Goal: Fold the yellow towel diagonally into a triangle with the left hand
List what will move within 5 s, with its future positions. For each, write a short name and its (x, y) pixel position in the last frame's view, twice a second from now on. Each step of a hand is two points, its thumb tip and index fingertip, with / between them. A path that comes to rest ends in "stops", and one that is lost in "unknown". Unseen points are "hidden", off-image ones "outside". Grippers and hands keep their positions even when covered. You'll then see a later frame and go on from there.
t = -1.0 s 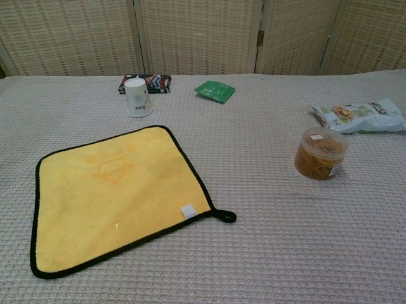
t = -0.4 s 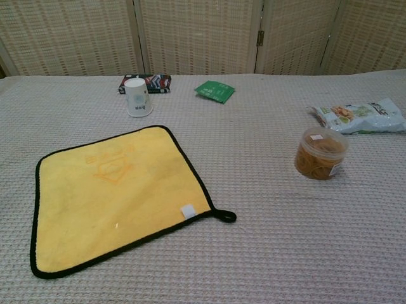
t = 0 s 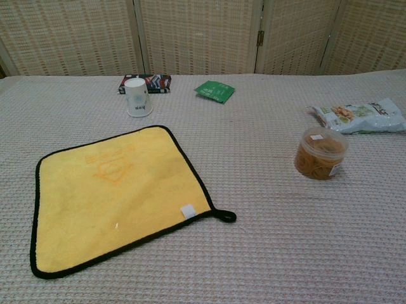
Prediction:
yellow towel with dark backing: (112, 195) (112, 195) (112, 195) (112, 195) (113, 192) (117, 182) (128, 177) (132, 167) (135, 164) (137, 162) (138, 161)
left robot hand: outside outside (32, 300)/(42, 270) (46, 281)/(53, 260) (50, 261)/(49, 248) (57, 213)/(54, 202) (95, 167)/(97, 155) (121, 144)/(124, 134) (135, 135)/(137, 125) (146, 135)/(148, 125) (152, 133)/(154, 123)

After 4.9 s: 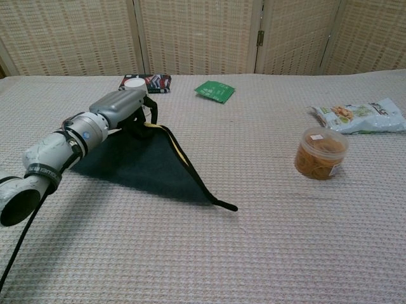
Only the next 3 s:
left robot hand: (152, 133)/(154, 123) (154, 133)/(156, 123) (154, 130)/(158, 120) (152, 131)/(166, 94) (140, 106)/(150, 50) (66, 135)/(81, 61) outside

